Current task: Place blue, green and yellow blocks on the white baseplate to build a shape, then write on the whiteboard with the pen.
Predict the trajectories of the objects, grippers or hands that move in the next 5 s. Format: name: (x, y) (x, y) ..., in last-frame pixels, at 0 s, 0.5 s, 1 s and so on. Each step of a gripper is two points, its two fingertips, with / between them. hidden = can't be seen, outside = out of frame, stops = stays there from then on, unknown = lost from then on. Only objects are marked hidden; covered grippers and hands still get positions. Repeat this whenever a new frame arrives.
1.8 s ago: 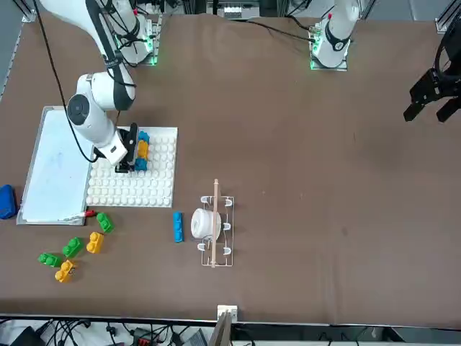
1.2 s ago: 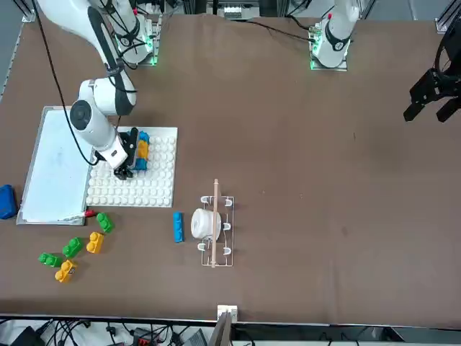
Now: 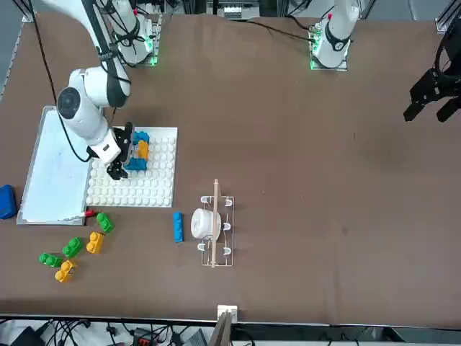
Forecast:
left gripper: (133, 151)/(127, 177) (124, 146)/(116, 171) (115, 156)/(99, 178) (113, 174)/(96, 194) (113, 193)/(95, 213) (112, 205)/(94, 223) (113, 209)/(96, 228) (112, 212)/(98, 228) (109, 216)/(100, 226) (107, 219)/(98, 229) (109, 211)/(100, 220)

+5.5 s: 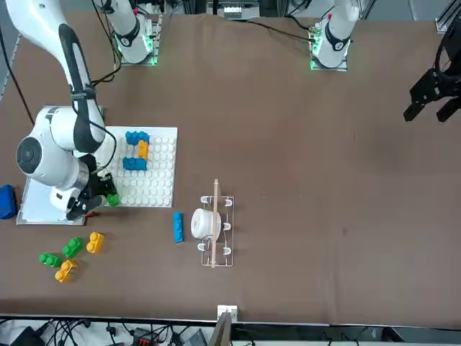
green block: (110, 197) (116, 192) (120, 186) (123, 178) stops
left gripper: (115, 193)/(104, 200) (121, 189)/(110, 192) (126, 183)/(114, 184) (127, 176)/(117, 175) (128, 174)/(117, 172) stops

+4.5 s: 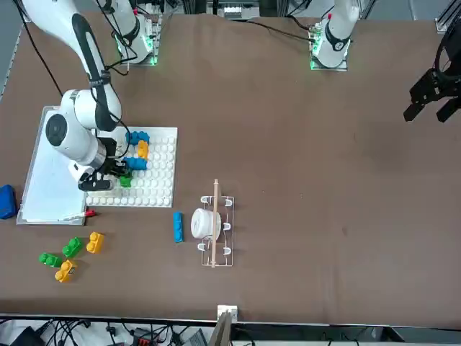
left gripper: (131, 174)/(120, 174) (131, 174)/(120, 174) (133, 174)/(118, 174) (136, 174)/(116, 174) (135, 177)/(113, 175) (130, 175)/(107, 174) (138, 181)/(113, 181) (158, 196)/(131, 196) (172, 210)/(145, 209) (184, 222)/(157, 221) (190, 229)/(164, 228)

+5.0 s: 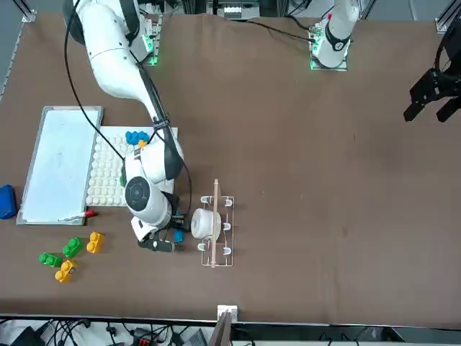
long blue block: (178, 226) (178, 226) (178, 226) (178, 226) (178, 226) (176, 227) (170, 229) (163, 232) (153, 221) (143, 205) (133, 190)
left gripper: (190, 229)/(164, 228) (192, 226)/(166, 226) (191, 226)/(166, 227) (190, 226)/(167, 227) (187, 226)/(170, 227) (183, 226)/(171, 228) (176, 228)/(165, 230) (170, 230)/(158, 232) (159, 217)/(149, 221) (148, 201)/(138, 207) (137, 184)/(128, 193)

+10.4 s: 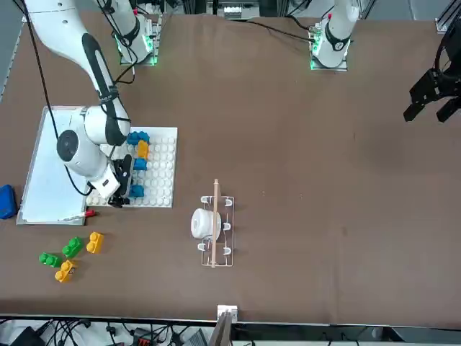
left gripper: (133, 180)/(130, 203) (133, 179)/(129, 206) (123, 175)/(115, 201) (113, 172)/(100, 196) (102, 173)/(88, 197) (89, 179)/(79, 204) (76, 185)/(69, 210) (77, 192)/(72, 217) (79, 197)/(75, 222) (81, 199)/(77, 223) (83, 201)/(79, 224)

